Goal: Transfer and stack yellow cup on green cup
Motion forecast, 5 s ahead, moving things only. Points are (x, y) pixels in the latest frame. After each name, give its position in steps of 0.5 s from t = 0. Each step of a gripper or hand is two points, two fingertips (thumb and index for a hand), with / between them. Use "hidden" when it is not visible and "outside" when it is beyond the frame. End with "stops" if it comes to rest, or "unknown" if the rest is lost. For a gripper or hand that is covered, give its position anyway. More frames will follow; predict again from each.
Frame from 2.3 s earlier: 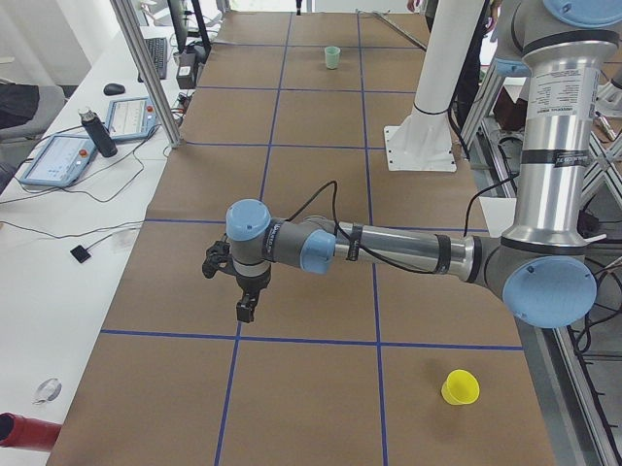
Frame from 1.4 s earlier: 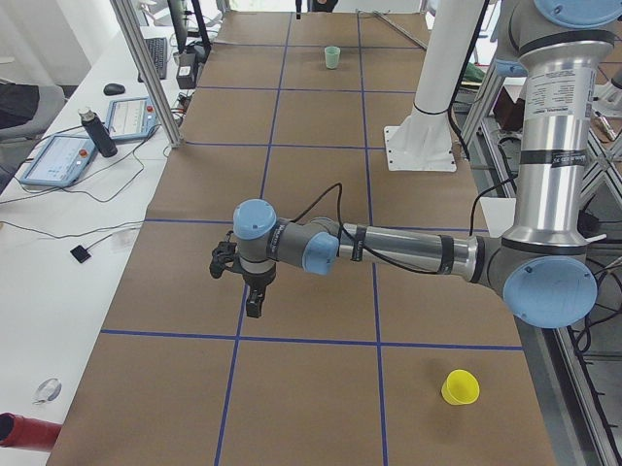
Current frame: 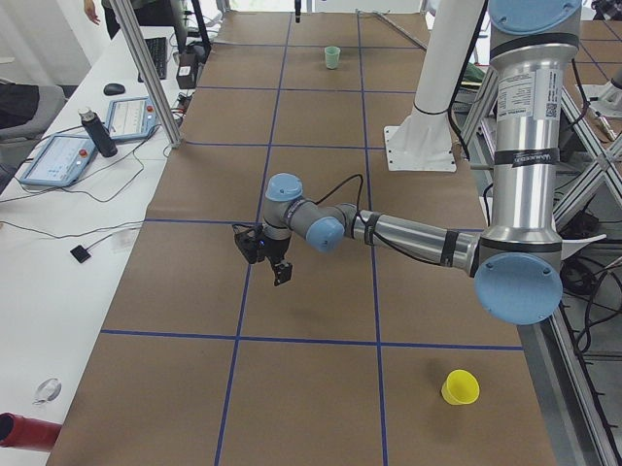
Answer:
human hand on the left: (98, 20)/(98, 25) (96, 40)/(95, 47) (94, 60)/(93, 68) (101, 72)/(102, 79) (110, 82)/(115, 88) (114, 86)/(120, 91) stops
human hand on the right: outside outside outside outside (122, 48)/(131, 46) (123, 48)/(132, 46) (124, 48)/(132, 46) (124, 49)/(133, 47) (147, 44)/(156, 44) (153, 44)/(161, 44) (153, 45)/(161, 45)
robot's left gripper: (276, 284)/(261, 262) (290, 285)/(268, 270) (318, 302)/(289, 296) (356, 331)/(323, 333) (392, 335)/(362, 346) (416, 336)/(389, 352) (429, 358)/(403, 376) (442, 368)/(416, 387) (452, 366)/(428, 386) (458, 372)/(434, 393) (461, 376)/(437, 396)

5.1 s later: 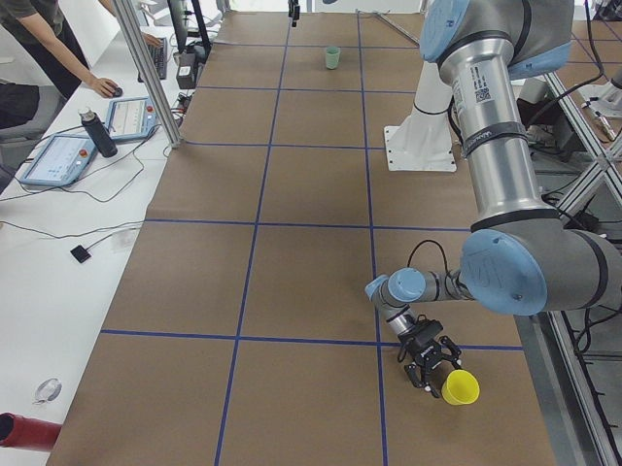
yellow cup: (460, 387) (460, 387) (465, 395) (470, 403) (476, 412) (437, 413) (393, 413) (330, 349) (260, 256) (249, 181) (255, 134)
robot's left gripper: (462, 376)/(438, 397) (467, 379)/(443, 400) (470, 382)/(447, 401) (473, 392)/(456, 407) (484, 409)/(464, 424) (461, 438)/(434, 444) (410, 437)/(382, 430) (339, 388)/(320, 372) (261, 281)/(252, 266) (237, 190)/(234, 177) (255, 141)/(258, 130)
robot's right gripper: (293, 30)/(290, 21) (293, 30)/(290, 21) (293, 30)/(290, 21) (293, 30)/(290, 21) (294, 30)/(291, 21) (295, 30)/(291, 21) (296, 30)/(292, 21) (296, 29)/(293, 21) (296, 29)/(292, 21) (294, 30)/(290, 22) (284, 40)/(281, 33)

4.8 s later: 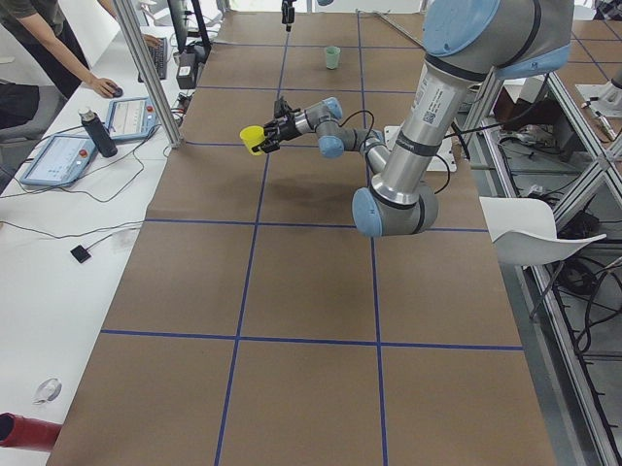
yellow cup: (254, 139) (258, 127) (262, 115) (266, 114) (270, 114) (274, 113) stops
human hand on the left: (114, 86)/(121, 91) (114, 86)/(121, 91) (114, 86)/(121, 91) (114, 86)/(121, 91) (114, 86)/(121, 91) (112, 85)/(119, 90) (93, 70)/(96, 75) (73, 54)/(73, 60) (70, 45)/(68, 52) (79, 41)/(76, 47) outside
human hand on the right: (152, 45)/(160, 45) outside outside outside outside (109, 49)/(115, 52) outside outside outside outside outside
robot's left gripper: (251, 154)/(251, 143) (257, 129)/(264, 120) (258, 126)/(266, 116) (260, 117)/(272, 110) (265, 120)/(279, 114) stops
robot's right gripper: (289, 34)/(285, 27) (281, 49)/(277, 43) (279, 59)/(275, 53) (277, 67)/(273, 61) (274, 73)/(270, 67) (271, 84)/(268, 79) (271, 97)/(269, 91) (270, 103)/(268, 98) (273, 108)/(271, 103) (275, 109)/(273, 106) (274, 108)/(274, 108)

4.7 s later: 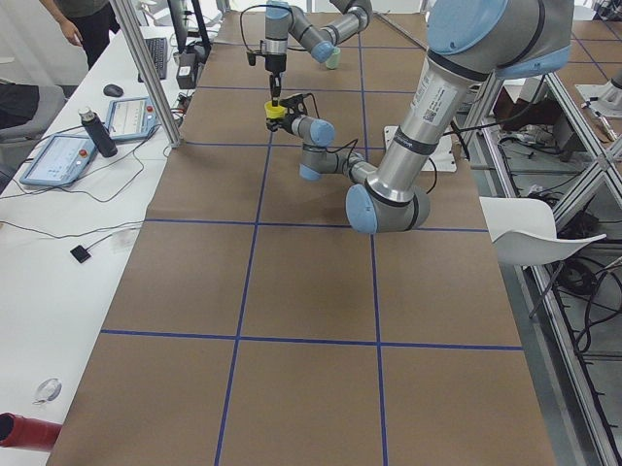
yellow cup: (275, 111) (275, 110) (276, 109) (280, 96) (287, 73) (295, 50) (313, 38) (322, 35) (327, 36) (330, 37) (331, 39)
robot's left gripper: (268, 120)/(282, 115) (268, 119)/(282, 114) (267, 121)/(286, 114) (269, 125)/(288, 117) (267, 136)/(285, 126) (238, 170)/(252, 153) (198, 197)/(211, 177) (174, 213)/(190, 194) stops
robot's right gripper: (274, 109)/(273, 107) (274, 108)/(274, 108) (274, 108)/(274, 108) (275, 99)/(274, 98) (273, 63)/(273, 63) (300, 43)/(300, 43) (316, 32)/(316, 31) (324, 31)/(324, 30) (328, 32)/(328, 32) stops

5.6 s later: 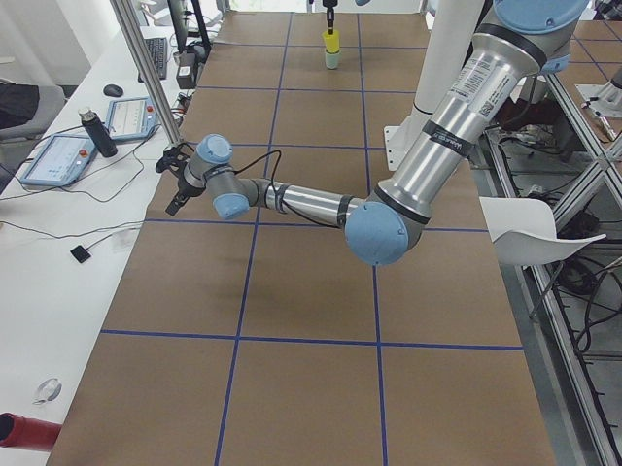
robot's left gripper: (171, 213)/(187, 194) (170, 213)/(187, 194) (168, 216)/(185, 197) (163, 241)/(181, 222) (187, 269)/(200, 241) (225, 290)/(239, 261) (254, 303)/(265, 273) (271, 314)/(279, 283) stops
robot's right gripper: (330, 38)/(330, 37) (330, 39)/(330, 38) (329, 40)/(329, 35) (310, 32)/(310, 25) (291, 26)/(293, 19) (290, 25)/(293, 18) (294, 21)/(296, 14) (300, 22)/(301, 14) stops

